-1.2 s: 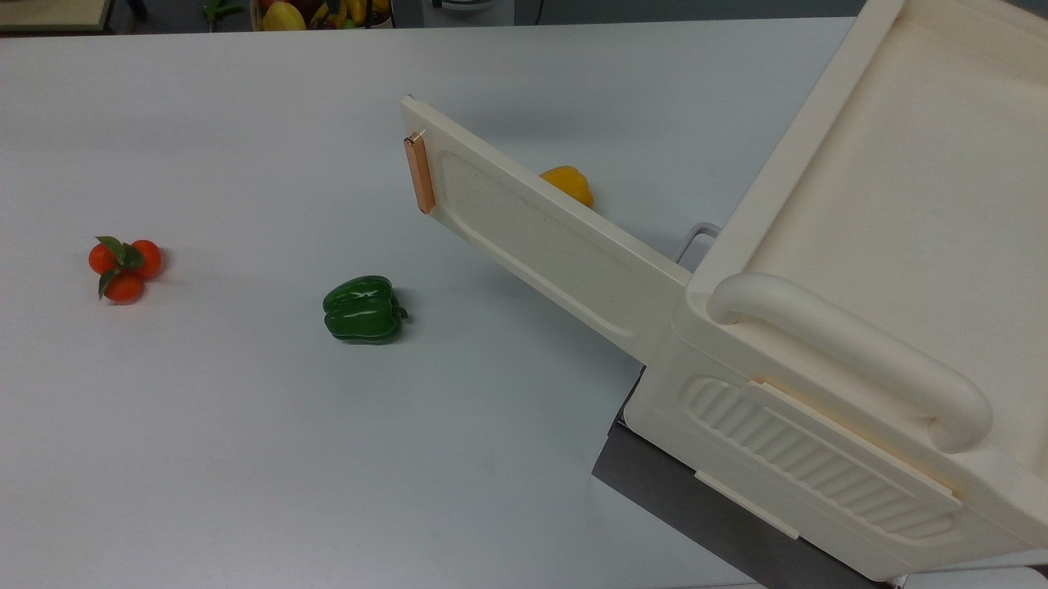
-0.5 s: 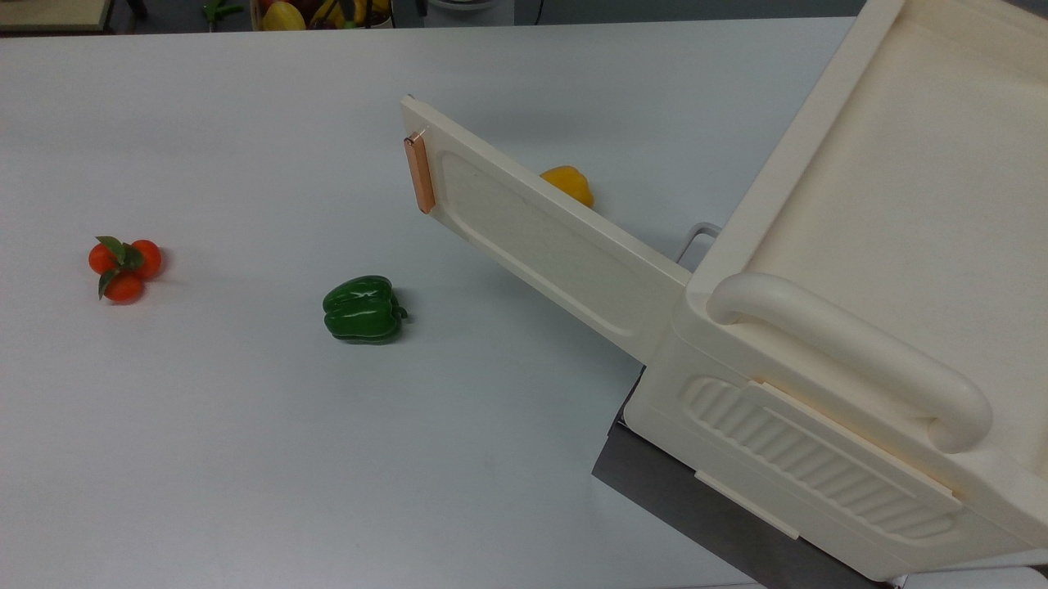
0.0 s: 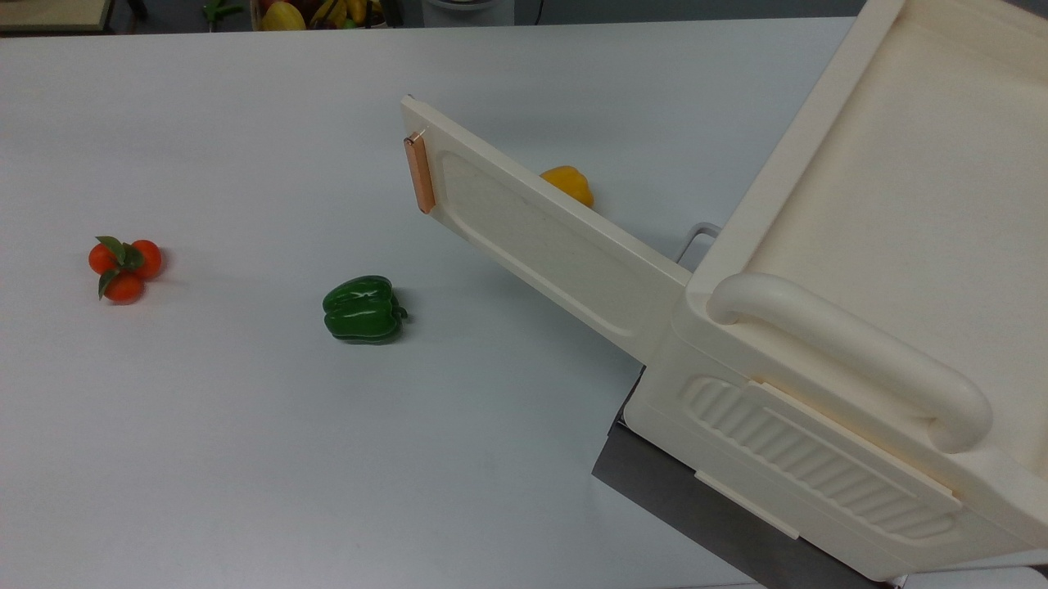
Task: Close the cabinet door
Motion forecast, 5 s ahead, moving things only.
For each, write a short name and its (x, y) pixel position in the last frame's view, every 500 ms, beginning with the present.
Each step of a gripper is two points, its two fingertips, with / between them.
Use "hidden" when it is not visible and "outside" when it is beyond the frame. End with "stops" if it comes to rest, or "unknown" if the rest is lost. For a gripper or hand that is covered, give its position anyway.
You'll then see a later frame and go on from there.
cream cabinet door with copper handle: (540, 232) (540, 232) (540, 232) (549, 226) (586, 204) (655, 188) (721, 191) (754, 201) stops
gripper: (394, 24)/(395, 24) (317, 82)/(317, 82) (277, 177)/(277, 177) (381, 221)/(381, 221) (467, 225)/(467, 225) (588, 201)/(588, 201) (693, 171)/(694, 171) (761, 169)/(762, 169) (769, 176)/(770, 176) (757, 170)/(758, 170) (606, 108)/(633, 105)

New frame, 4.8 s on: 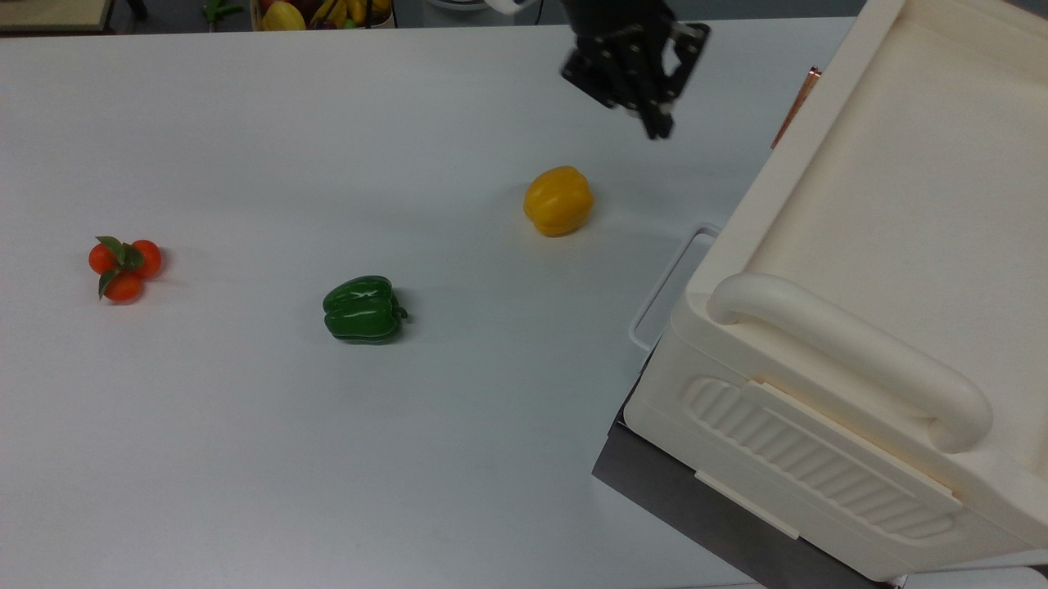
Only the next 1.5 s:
gripper: (663, 134)/(670, 133) (498, 39)/(573, 41) outside outside

